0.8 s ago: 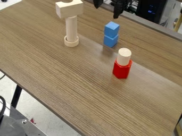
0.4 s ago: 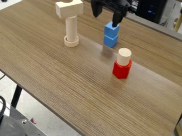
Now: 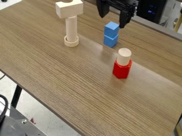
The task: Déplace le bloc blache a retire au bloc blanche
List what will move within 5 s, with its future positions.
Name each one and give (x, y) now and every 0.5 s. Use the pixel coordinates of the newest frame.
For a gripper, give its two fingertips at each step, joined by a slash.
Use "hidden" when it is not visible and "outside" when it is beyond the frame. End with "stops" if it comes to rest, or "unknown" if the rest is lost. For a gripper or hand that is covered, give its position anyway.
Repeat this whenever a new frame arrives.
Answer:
short wooden cylinder: (124, 57) (124, 57) (124, 57) (124, 57) (124, 56) (124, 51) (123, 31) (116, 20) (114, 17) (113, 18) (113, 19)
black robot gripper: (102, 18)/(121, 28) (107, 27)/(125, 38) (113, 35)/(130, 49) (118, 44)/(134, 59) (119, 49)/(132, 61) (119, 49)/(129, 57) (117, 28)/(128, 35) (111, 17)/(123, 24) (109, 15)/(120, 22) (108, 17)/(119, 23) (107, 19)/(119, 25)

